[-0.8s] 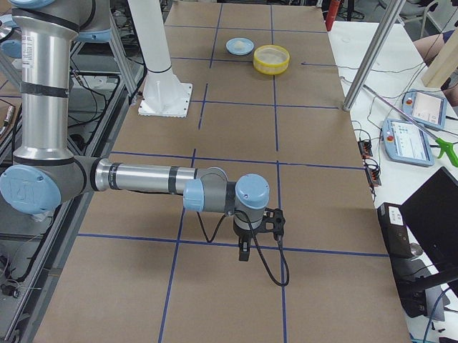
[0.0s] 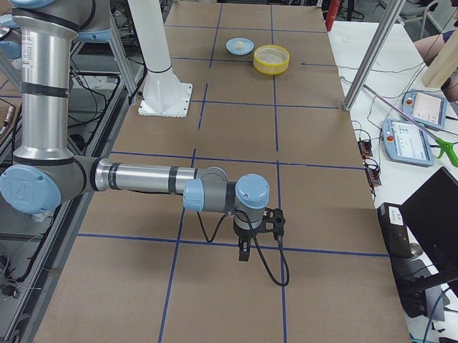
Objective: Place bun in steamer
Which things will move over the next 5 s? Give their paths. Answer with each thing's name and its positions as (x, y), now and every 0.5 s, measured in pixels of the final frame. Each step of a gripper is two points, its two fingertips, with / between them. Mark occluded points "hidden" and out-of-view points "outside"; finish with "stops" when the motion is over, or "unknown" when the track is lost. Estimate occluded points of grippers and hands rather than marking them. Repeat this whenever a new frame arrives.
white bun: (238, 45) (238, 45) (238, 45) (238, 45) (238, 45) (238, 45) (238, 45) (239, 44) (252, 43) (269, 43) (273, 52)
right gripper: outside outside (260, 14)/(260, 9) (251, 27)/(251, 22) (241, 42)/(242, 36) (238, 46)/(239, 41) (238, 48)/(238, 44) (238, 47)/(239, 43) (252, 46)/(252, 42) (268, 46)/(269, 41) (272, 55)/(273, 51)

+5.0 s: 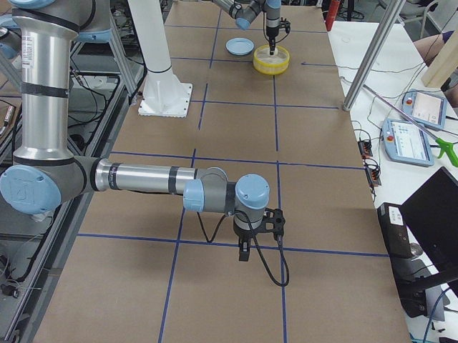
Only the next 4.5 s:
right gripper: (272, 55)/(273, 51) (272, 57)/(273, 52) (272, 60)/(273, 53) (276, 47)/(277, 41) (280, 32)/(281, 27) outside outside outside outside outside

